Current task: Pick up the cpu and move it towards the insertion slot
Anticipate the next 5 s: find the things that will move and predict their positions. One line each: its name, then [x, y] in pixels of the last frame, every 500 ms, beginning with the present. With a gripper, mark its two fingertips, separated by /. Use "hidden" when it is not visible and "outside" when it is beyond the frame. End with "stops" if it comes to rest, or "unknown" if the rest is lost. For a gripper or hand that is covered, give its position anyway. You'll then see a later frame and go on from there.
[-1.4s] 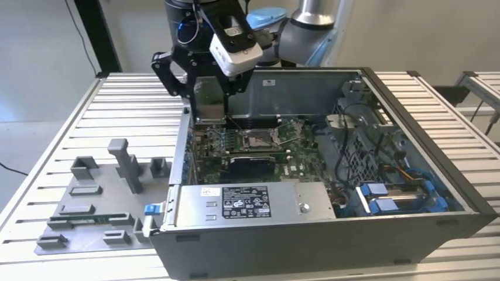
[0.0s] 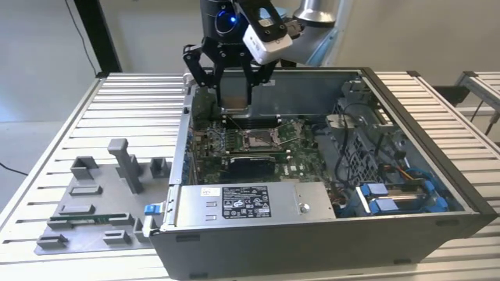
square silver CPU: [235, 109] [240, 106] [246, 101] [251, 97] [255, 93] [258, 89] [262, 87] stops
gripper: [236, 105]/[236, 105] [242, 101]/[242, 101] [247, 97]/[247, 97] [251, 93]/[251, 93] [255, 89]/[255, 89] [259, 85]/[259, 85] stops

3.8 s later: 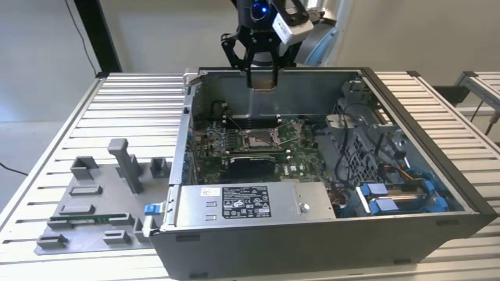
square silver CPU: [263, 90] [264, 89] [264, 87] [265, 86] [265, 85] [267, 84] stops
gripper: [263, 86]/[263, 86] [263, 85]/[263, 85] [262, 83]/[262, 83] [263, 82]/[263, 82] [265, 81]/[265, 81] [267, 80]/[267, 80] [269, 79]/[269, 79] stops

